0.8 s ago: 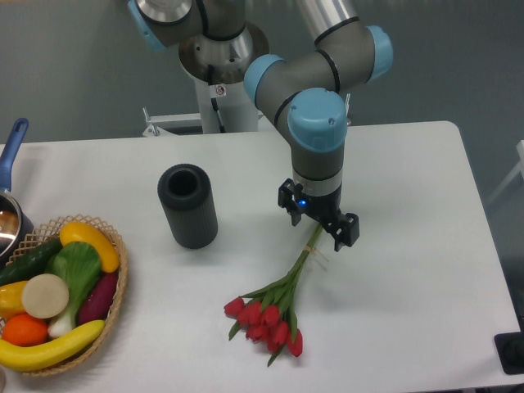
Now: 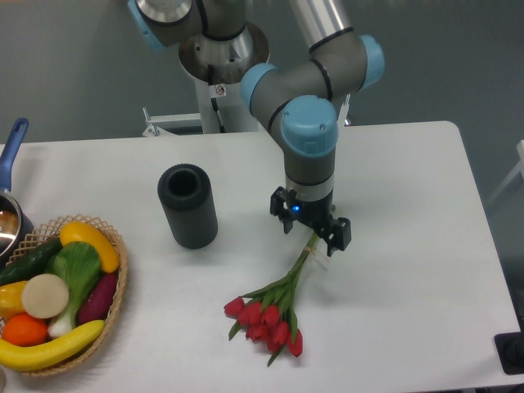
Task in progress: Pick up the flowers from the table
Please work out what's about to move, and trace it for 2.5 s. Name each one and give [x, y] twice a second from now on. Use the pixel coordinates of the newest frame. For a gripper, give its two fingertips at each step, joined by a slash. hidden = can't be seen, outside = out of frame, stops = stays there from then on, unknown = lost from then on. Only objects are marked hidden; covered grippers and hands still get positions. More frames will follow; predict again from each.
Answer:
bunch of red tulips: [279, 295] [279, 295] [279, 295] [278, 292] [279, 286] [296, 281]
gripper: [329, 251]/[289, 230] [306, 273]/[268, 252] [303, 276]/[267, 255] [284, 269]/[283, 269] [295, 262]/[295, 262] [316, 256]/[316, 256]

